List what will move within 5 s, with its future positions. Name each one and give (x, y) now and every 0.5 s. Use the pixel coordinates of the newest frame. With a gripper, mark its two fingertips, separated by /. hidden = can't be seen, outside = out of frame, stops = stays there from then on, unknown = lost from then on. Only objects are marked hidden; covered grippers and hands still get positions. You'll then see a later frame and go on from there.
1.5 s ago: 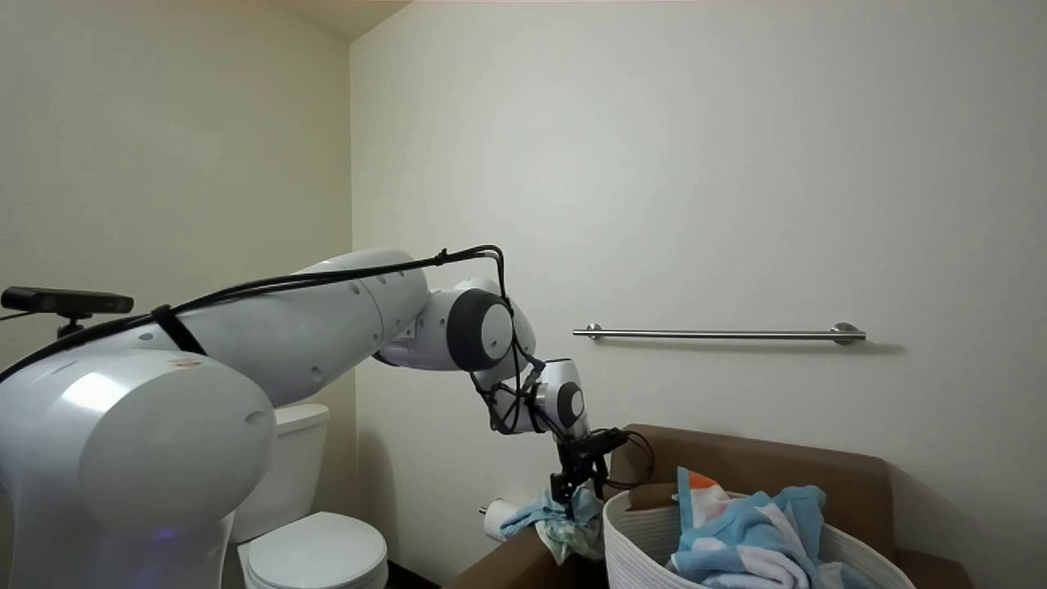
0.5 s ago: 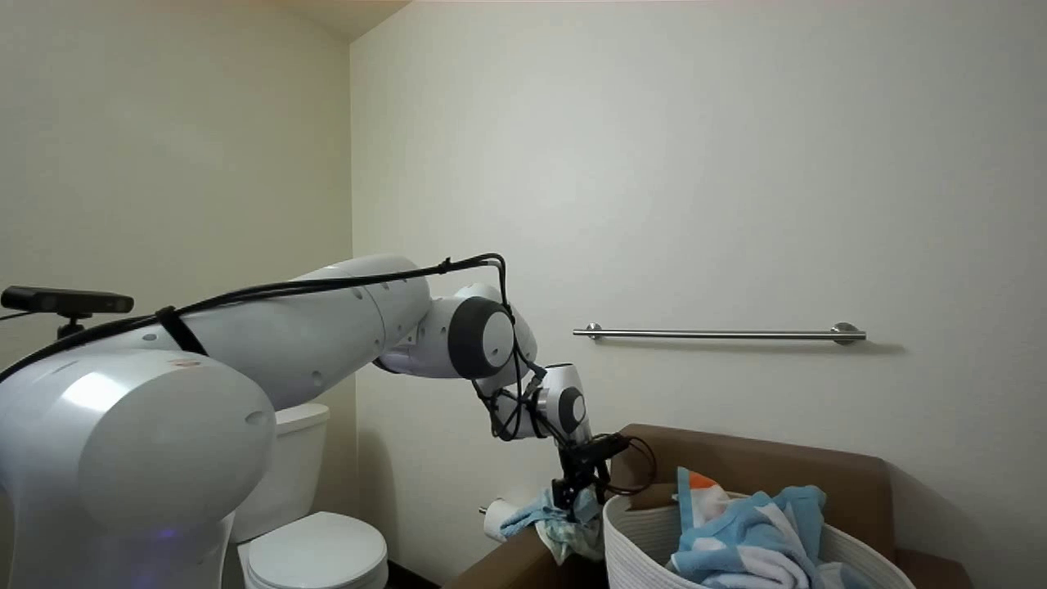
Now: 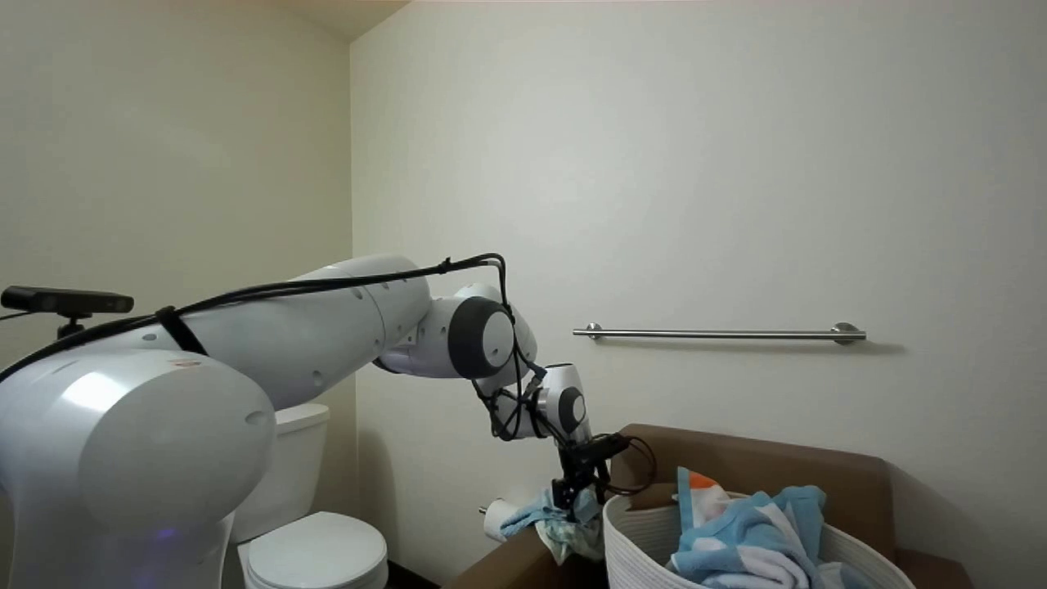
gripper: (602, 505)/(574, 522) (602, 505)/(574, 522) (600, 505)/(572, 522) (591, 503)/(563, 520) (585, 501)/(558, 518) (580, 500)/(553, 517) (579, 504)/(557, 519) (574, 511)/(565, 517) stops

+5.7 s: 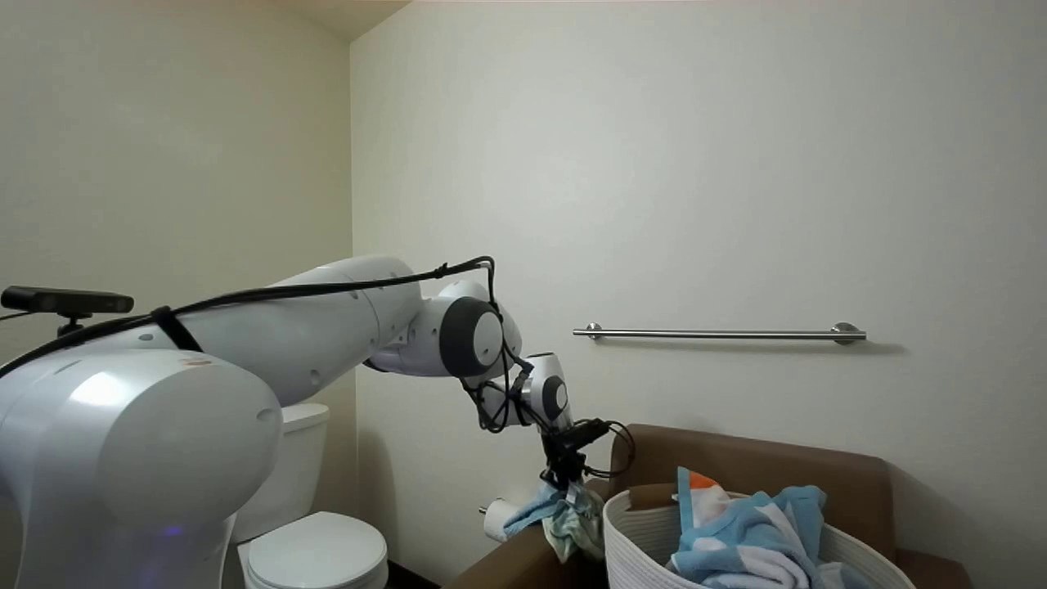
gripper: (572, 501)/(570, 502) (572, 496)/(570, 497) (572, 496)/(570, 497) (577, 494)/(567, 500) (582, 484)/(560, 498) (568, 478)/(543, 495) (563, 483)/(545, 497) (564, 490)/(558, 495) (563, 494)/(562, 495) (565, 476)/(564, 477) (565, 451)/(564, 452)

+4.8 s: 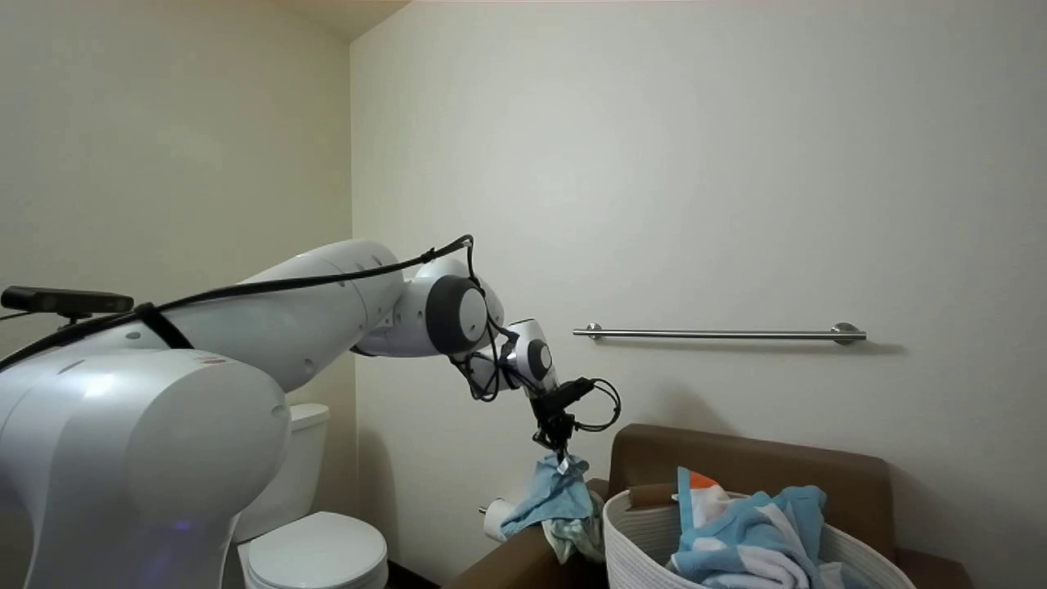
gripper: (565, 459)/(564, 460) (563, 438)/(562, 439) (565, 428)/(563, 429) (571, 434)/(564, 439) (567, 439)/(567, 439) (568, 439)/(568, 439) (571, 438)/(564, 443) stops

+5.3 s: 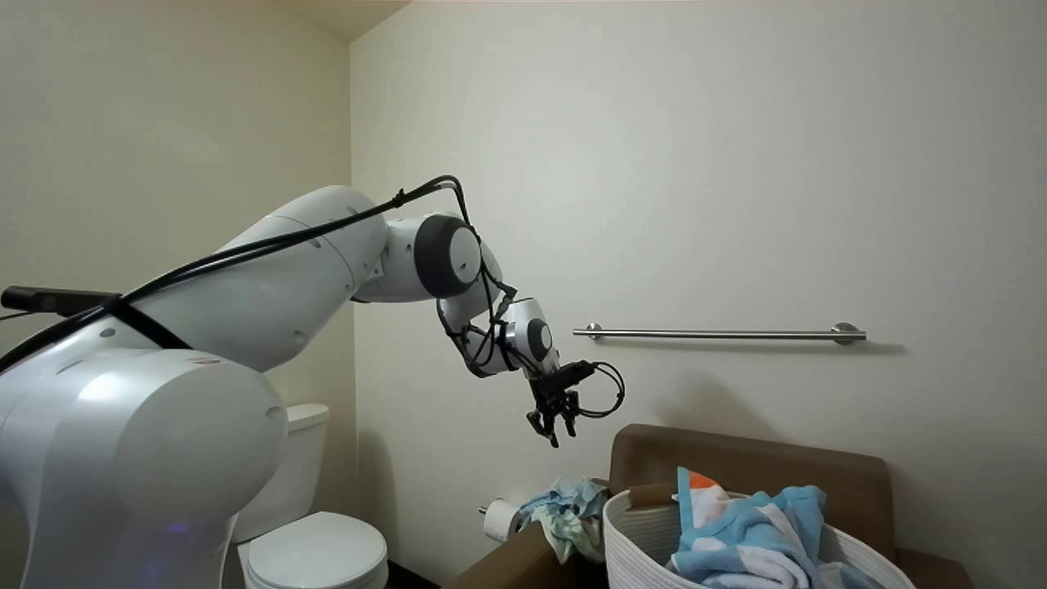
gripper: (572, 436)/(556, 446) (572, 436)/(555, 446) (570, 431)/(543, 448) (570, 435)/(543, 451) (574, 442)/(547, 458) (577, 452)/(550, 468) (577, 466)/(549, 482) (577, 475)/(549, 491) (577, 478)/(549, 493) (576, 479)/(549, 494) (572, 491)/(549, 503)

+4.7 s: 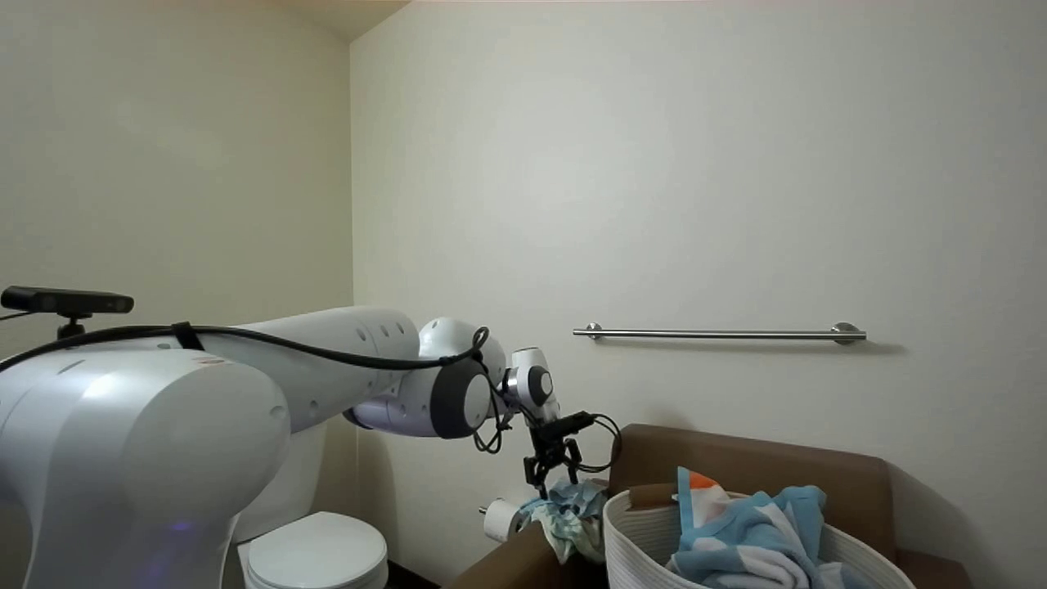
light blue cloth: (561, 501) (561, 501) (561, 500) (563, 498) (564, 477) (564, 435) (575, 398) (605, 383) (634, 375) (648, 376) (656, 379)
gripper: (575, 484)/(547, 499) (569, 494)/(552, 503) (564, 497)/(562, 498) (565, 486)/(564, 486) (567, 436)/(567, 437) (571, 384)/(570, 385) (582, 344)/(581, 344) (613, 327)/(612, 328) (643, 322)/(642, 322) (654, 317)/(653, 318) (662, 318)/(661, 319)

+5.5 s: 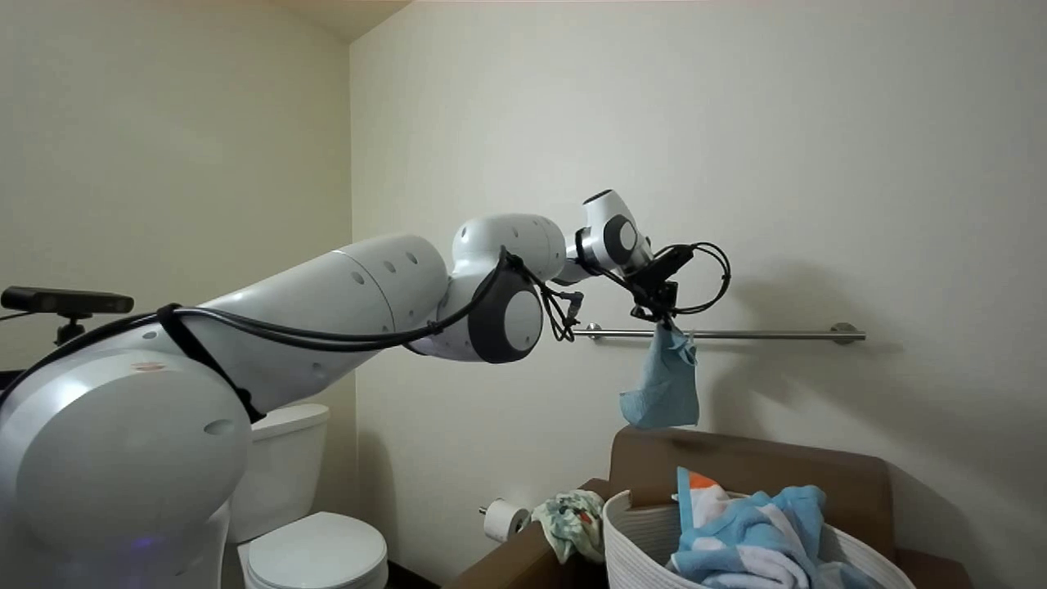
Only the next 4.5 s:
light blue cloth: (664, 383) (660, 394) (654, 400) (651, 401) (649, 401) (649, 401) (649, 401) (652, 400) (668, 397) (680, 402)
gripper: (672, 327)/(671, 328) (670, 342)/(668, 342) (662, 347)/(660, 348) (657, 347)/(656, 348) (658, 347)/(657, 348) (658, 347)/(657, 348) (658, 347)/(657, 348) (658, 347)/(657, 348) (678, 341)/(677, 342) (691, 354)/(689, 355)

